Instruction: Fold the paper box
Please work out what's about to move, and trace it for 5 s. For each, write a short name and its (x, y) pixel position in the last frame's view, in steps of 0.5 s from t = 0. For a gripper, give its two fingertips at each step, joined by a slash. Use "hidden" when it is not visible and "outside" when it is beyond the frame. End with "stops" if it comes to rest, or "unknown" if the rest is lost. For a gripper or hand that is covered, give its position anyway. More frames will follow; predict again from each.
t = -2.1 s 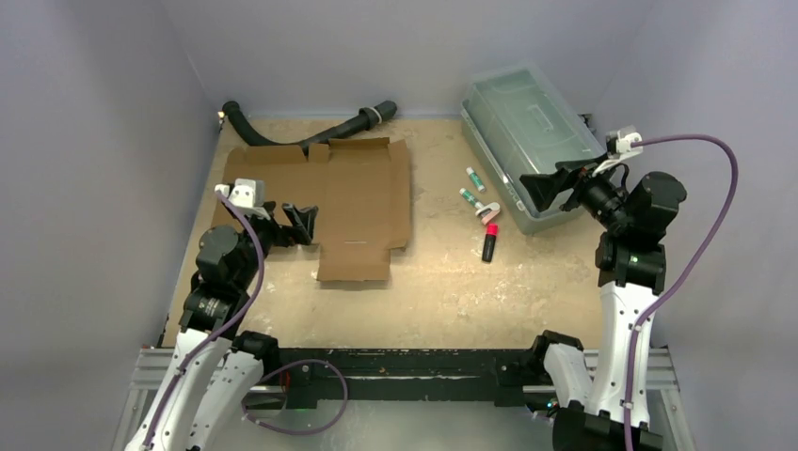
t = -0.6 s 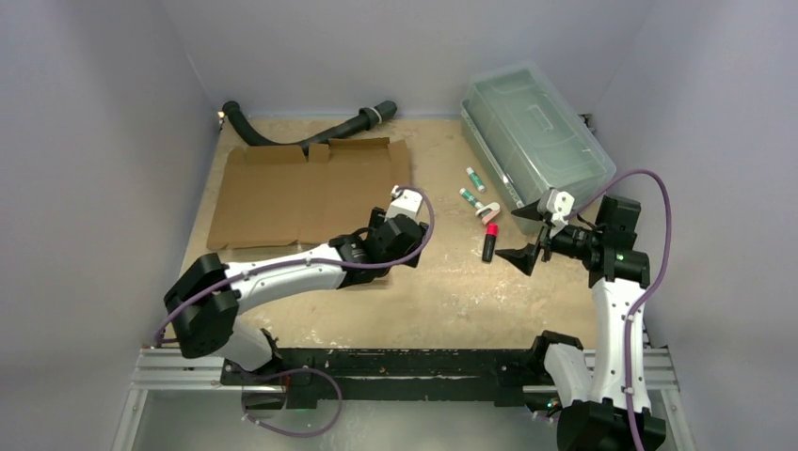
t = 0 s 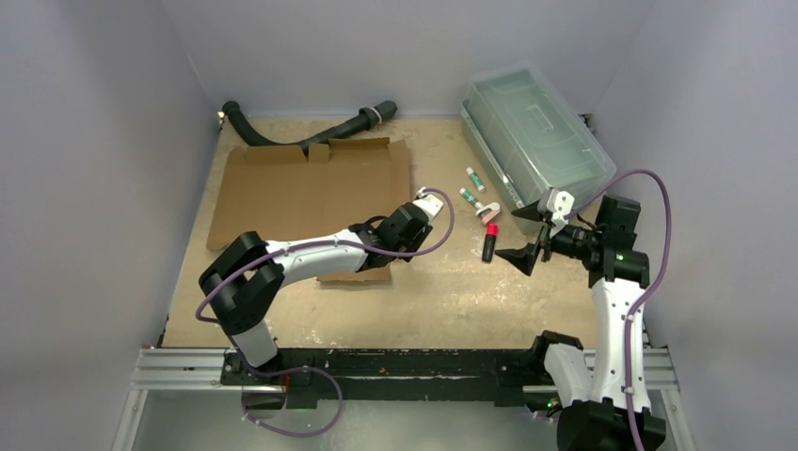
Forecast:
brown cardboard box blank: (317, 202) (317, 202) (332, 217) (350, 238) (358, 251) (360, 257) (364, 265) (372, 269) stops
robot's left gripper: (401, 236)/(411, 244) (401, 239)/(404, 241) (410, 246)/(411, 246) (442, 269)/(443, 270) (443, 281)/(444, 282) (452, 284)/(453, 284) (450, 283)/(458, 288) (380, 230)/(406, 240) (358, 193)/(383, 199) (362, 183)/(383, 195) (360, 178)/(381, 192)
robot's right gripper: (496, 249)/(511, 212) (496, 249)/(511, 213) (494, 248)/(509, 213) (470, 246)/(485, 216) (452, 228)/(474, 210) (446, 232)/(462, 226) (452, 227)/(452, 227) (455, 220)/(455, 220) stops

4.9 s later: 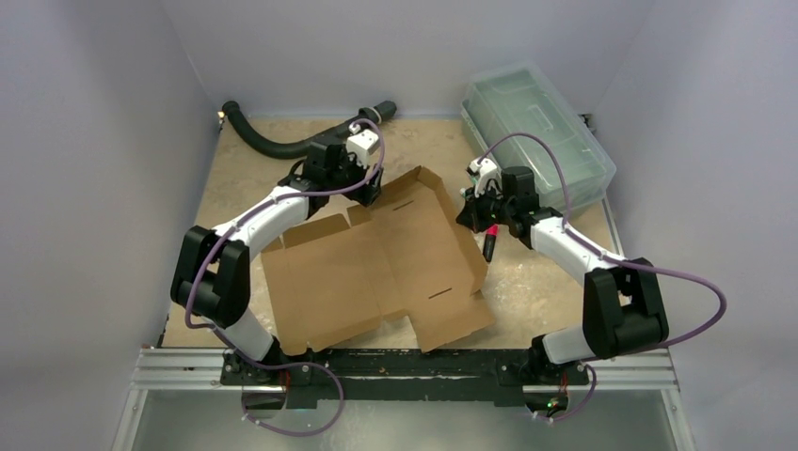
brown cardboard box blank: (375, 268) (375, 268) (375, 268) (375, 268) (373, 257) (374, 251) (380, 244) (384, 244) (387, 247) (384, 243) (385, 222)
robot's left gripper: (360, 178)/(381, 192) (364, 179)/(381, 191) (375, 183)/(387, 193) (380, 189)/(381, 189) (378, 165)/(379, 166) (379, 157)/(380, 158) (380, 153)/(381, 154) (381, 153)/(381, 153) (385, 155)/(386, 156) (383, 150)/(387, 155) (323, 118)/(349, 134)
robot's right gripper: (457, 218)/(457, 218) (457, 219)/(457, 219) (457, 219)/(457, 219) (456, 220)/(456, 220) (457, 215)/(457, 214) (445, 214)/(456, 201) (444, 182)/(458, 147) (432, 156)/(434, 115) (407, 161)/(407, 132) (407, 149)/(407, 149) (445, 146)/(445, 146)

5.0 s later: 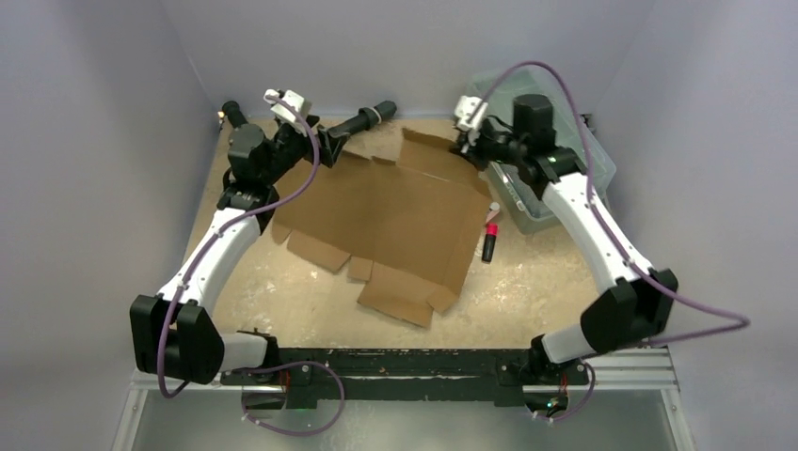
brown cardboard box blank: (385, 221) (397, 218) (399, 218) (399, 218) (396, 216) (386, 198) (374, 197) (377, 207) (373, 212) (373, 214) (386, 221)
robot's left gripper: (321, 118)/(348, 133) (311, 132)/(341, 142) (304, 219)/(322, 202) (316, 252)/(325, 231) (325, 235)/(326, 231) (314, 194)/(315, 194) (316, 165)/(318, 165) (330, 166)/(331, 167) (332, 167)/(333, 168) stops
robot's right gripper: (450, 147)/(450, 147) (471, 167)/(471, 167) (474, 167)/(474, 167) (473, 168)/(473, 168) (471, 169)/(471, 169) (472, 175)/(476, 169) (482, 185)/(501, 140) (443, 160)/(449, 119) (424, 152)/(427, 113) (419, 151)/(421, 116) (419, 143)/(419, 143)

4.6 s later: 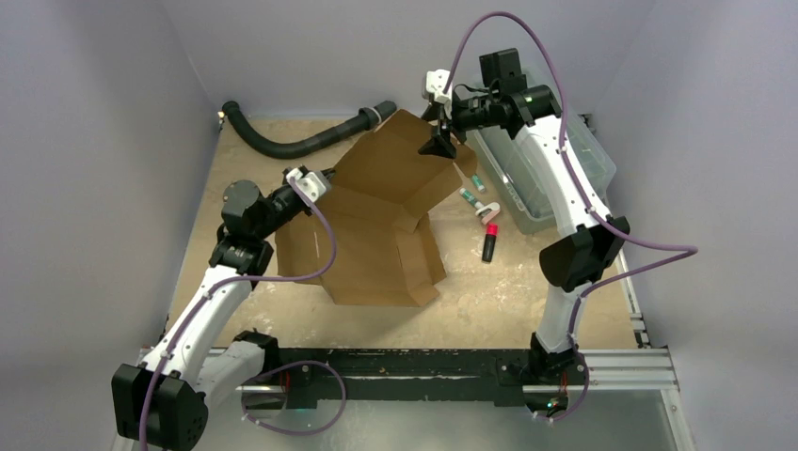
brown cardboard box blank: (373, 214) (391, 223) (409, 231) (420, 237) (420, 237) (422, 236) (419, 225) (412, 208) (406, 197) (404, 191) (403, 189)
robot's left gripper: (334, 169)/(335, 170) (321, 154)/(340, 172) (297, 150)/(331, 167) (304, 177)/(335, 188) (315, 195)/(338, 202) (324, 205)/(326, 205) (328, 184)/(329, 185) (327, 158)/(328, 159) (325, 152)/(326, 153) (331, 154)/(332, 155) (332, 155)/(333, 156)
robot's right gripper: (418, 150)/(420, 122) (428, 158)/(428, 158) (483, 178)/(483, 178) (489, 178)/(489, 178) (490, 177)/(490, 177) (490, 176)/(490, 176) (491, 173)/(491, 173) (485, 181)/(485, 181) (489, 176)/(489, 176) stops

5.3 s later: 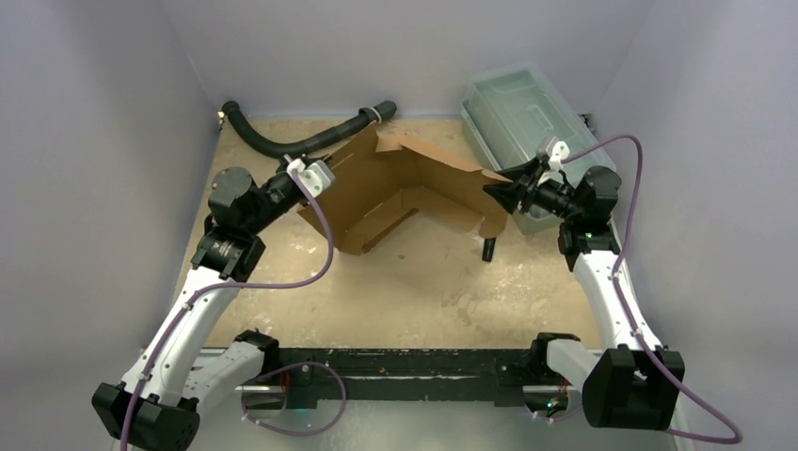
brown cardboard box blank: (400, 189) (397, 191) (399, 196) (404, 203) (406, 207) (405, 209) stops
robot's left gripper: (331, 156)/(331, 157) (329, 159)/(330, 160) (323, 160)/(324, 161) (329, 165)/(331, 166) (322, 158)/(340, 172) (287, 157)/(318, 171) (337, 176)/(357, 189) (370, 174)/(390, 195) (360, 154)/(376, 173) stops
robot's right gripper: (484, 185)/(493, 173) (478, 197)/(484, 187) (479, 191)/(479, 191) stops

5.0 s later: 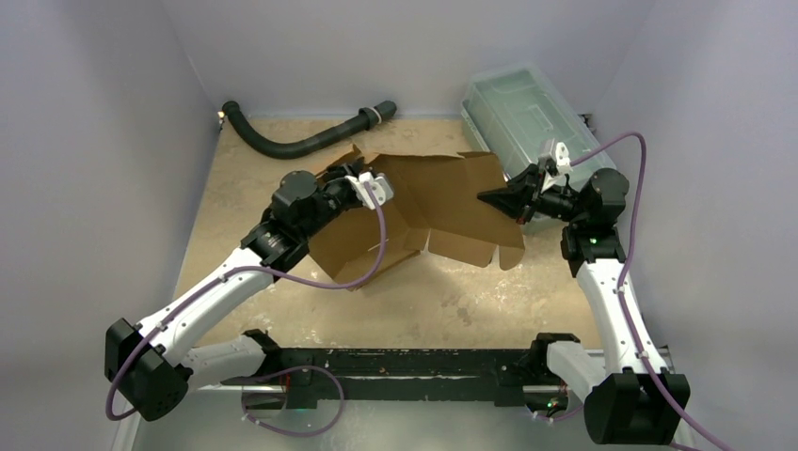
brown cardboard box blank: (410, 213) (410, 222) (409, 223) (401, 220) (399, 214) (401, 214) (404, 212) (408, 202) (413, 191) (416, 181) (412, 177)
robot's left gripper: (366, 158)/(372, 168) (367, 163)/(368, 164) (363, 165)/(364, 166) (335, 170)/(364, 193) (296, 238)/(327, 239) (293, 249)/(320, 242) (316, 249)/(324, 246) (327, 235)/(328, 235) (333, 212)/(335, 212) (346, 187)/(347, 188) (341, 176)/(343, 176)

